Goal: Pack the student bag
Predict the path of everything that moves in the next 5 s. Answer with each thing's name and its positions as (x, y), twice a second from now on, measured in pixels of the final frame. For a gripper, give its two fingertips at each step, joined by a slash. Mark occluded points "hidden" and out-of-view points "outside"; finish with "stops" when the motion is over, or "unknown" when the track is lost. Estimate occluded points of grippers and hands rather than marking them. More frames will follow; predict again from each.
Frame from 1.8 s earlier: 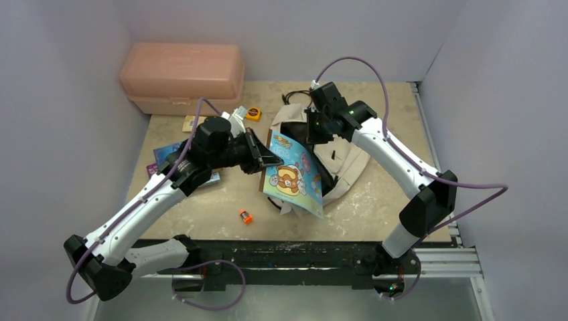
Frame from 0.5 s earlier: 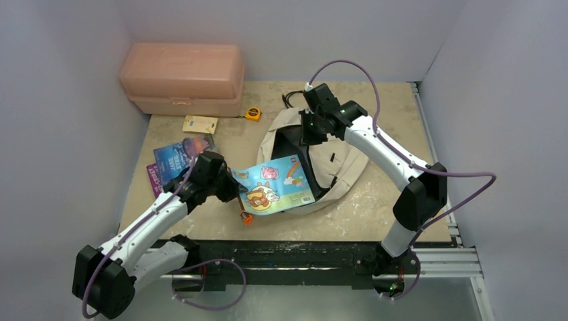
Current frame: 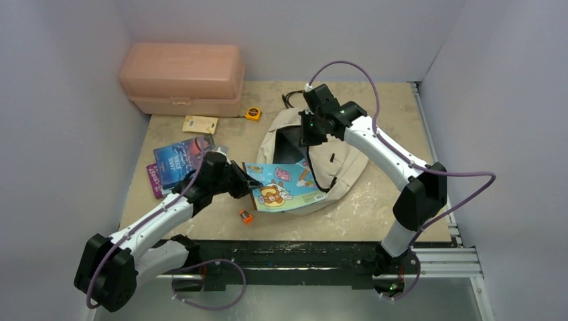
beige backpack: (313, 161) (313, 162) (313, 162) (313, 162) (313, 162) (313, 162) (313, 162) (315, 160) (318, 162) (321, 164) (324, 166)
light blue picture book with cartoon bear: (284, 185) (281, 175) (287, 173) (287, 169) (282, 167) (286, 161) (298, 161) hidden (311, 173) (314, 172) (317, 172)
robot's left gripper: (261, 185)/(261, 184) (262, 171)/(262, 170) (270, 168)/(271, 168) (270, 163)/(271, 163) (261, 166)/(262, 165) (272, 162)/(272, 162) (288, 165)/(288, 164) (301, 155)/(302, 154) (297, 171)/(307, 157) (298, 170)/(304, 163) (253, 173)/(273, 166)
robot's right gripper: (301, 144)/(301, 144) (300, 145)/(301, 145) (300, 146)/(300, 146) (300, 146)/(300, 146) (299, 146)/(299, 146) (299, 146)/(299, 146) (300, 145)/(300, 145) (306, 140)/(306, 140) (313, 140)/(313, 140) (312, 140)/(312, 140) (317, 142)/(317, 142)

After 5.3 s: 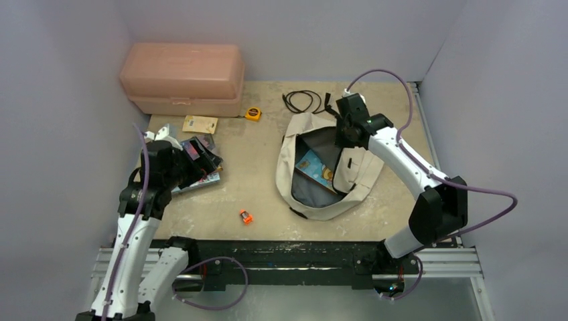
dark blue book with sunset cover: (186, 159) (186, 159) (186, 159) (186, 159) (186, 159) (187, 159) (194, 158) (204, 157) (202, 160) (201, 160) (213, 158)
robot's left gripper: (200, 172)/(221, 159) (209, 177)/(228, 166) (198, 181)/(219, 173) (206, 187)/(226, 179) (206, 189)/(226, 183) (206, 190)/(226, 185) (205, 189)/(224, 181) (198, 175)/(218, 158) (182, 176)/(201, 157) (185, 175)/(203, 158) (190, 168)/(209, 152)
robot's right gripper: (339, 144)/(339, 144) (304, 139)/(326, 136) (231, 150)/(250, 148) (216, 161)/(231, 166) (212, 163)/(223, 169) (214, 166)/(217, 168) (222, 161)/(225, 163) (232, 159)/(235, 162) (231, 163)/(233, 165) (220, 157)/(225, 163) (228, 155)/(230, 158)

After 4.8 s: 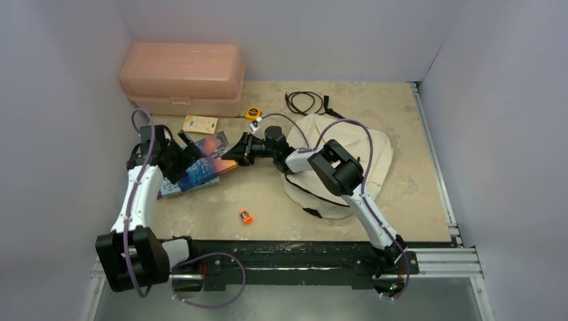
dark blue book with sunset cover: (201, 160) (239, 154) (260, 150) (258, 152) (246, 163) (230, 179) (228, 188) (234, 186) (238, 183) stops
robot's left gripper: (187, 173)/(205, 155) (200, 172)/(218, 160) (224, 178)/(228, 159) (242, 165)/(243, 154) (235, 169)/(236, 164) (212, 188)/(215, 183) (217, 192)/(220, 187) (221, 189)/(224, 184) (225, 185)/(227, 181) stops
robot's right gripper: (223, 158)/(224, 160) (267, 139)/(267, 143) (284, 148)/(284, 152) (284, 147)/(283, 151) (278, 146)/(282, 155) (297, 166)/(314, 162) (305, 186)/(317, 177) (318, 184)/(331, 174) (317, 186)/(334, 175) (329, 179)/(334, 177) (317, 183)/(328, 176)

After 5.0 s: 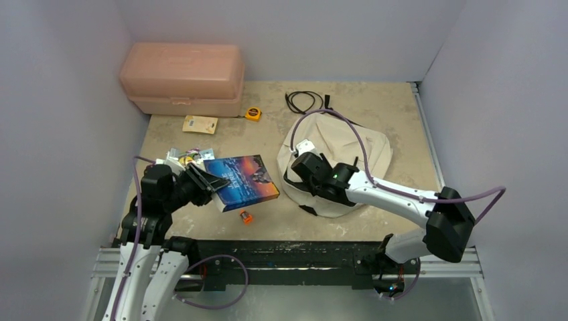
beige backpack: (333, 164) (328, 165) (323, 168) (320, 171) (318, 172) (317, 172) (319, 169) stops
dark blue book with sunset cover: (240, 183) (247, 182) (260, 180) (274, 179) (285, 178) (296, 172) (306, 164) (312, 164) (316, 170) (319, 172) (317, 176)
robot's left gripper: (226, 184)/(229, 180) (233, 183)/(235, 179) (247, 179)/(249, 175) (258, 184)/(260, 179) (271, 178)/(274, 173) (281, 174)/(284, 170) (308, 161)/(311, 157) (311, 159)/(316, 154) (295, 176)/(310, 163) (304, 174)/(309, 170) (297, 177)/(314, 163)
robot's right gripper: (315, 183)/(326, 176) (312, 167)/(312, 167) (308, 149)/(308, 149) (306, 149)/(306, 149) (304, 148)/(304, 148) (302, 150)/(302, 150) (304, 148)/(304, 148) (307, 147)/(307, 147) (311, 148)/(311, 148) (309, 148)/(309, 148) (320, 142)/(320, 142)

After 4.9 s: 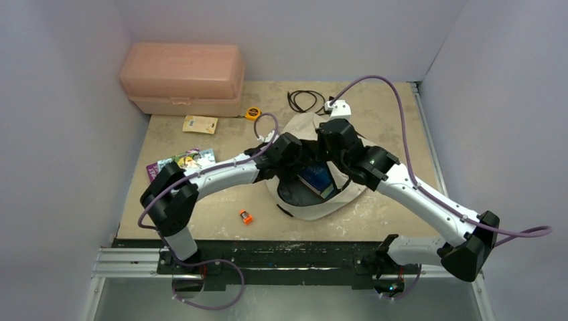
light blue paperback with purple and yellow illustration: (189, 171) (189, 171) (189, 171) (189, 171) (189, 171) (189, 171) (189, 170) (226, 159) (272, 147) (276, 147) (269, 143)
robot's left gripper: (298, 176)/(313, 163) (274, 185)/(292, 177) (209, 180)/(234, 176) (197, 187)/(222, 183) (199, 193)/(222, 189) (200, 193)/(223, 189) (202, 195)/(225, 190) (207, 194)/(229, 189) (215, 180)/(238, 170) (238, 168)/(246, 151) (248, 157)/(249, 143)
robot's right gripper: (318, 143)/(318, 143) (315, 149)/(315, 149) (271, 170)/(284, 164) (218, 172)/(234, 175) (212, 178)/(226, 185) (208, 178)/(215, 184) (209, 177)/(210, 178) (224, 154)/(225, 156) (295, 155)/(296, 157) (302, 157)/(302, 159) (298, 152)/(298, 154)

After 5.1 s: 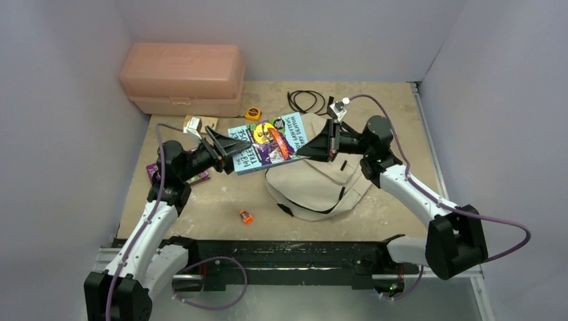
light blue paperback with purple and yellow illustration: (268, 143) (261, 157) (221, 168) (205, 184) (207, 185) (210, 186) (212, 186) (225, 188) (261, 189) (282, 182) (294, 171)
robot's left gripper: (249, 155)/(250, 143) (245, 157)/(246, 154) (202, 168)/(205, 165) (192, 183)/(195, 180) (194, 183)/(198, 180) (197, 184)/(200, 181) (198, 184)/(202, 181) (208, 185)/(211, 182) (245, 186)/(248, 183) (269, 176)/(271, 173) (286, 167)/(288, 164)
robot's right gripper: (297, 153)/(297, 154) (292, 162)/(292, 164) (289, 165)/(304, 166) (272, 196)/(291, 180) (287, 193)/(302, 179) (295, 185)/(303, 178) (295, 179)/(305, 171) (303, 182)/(303, 182) (310, 158)/(310, 158) stops

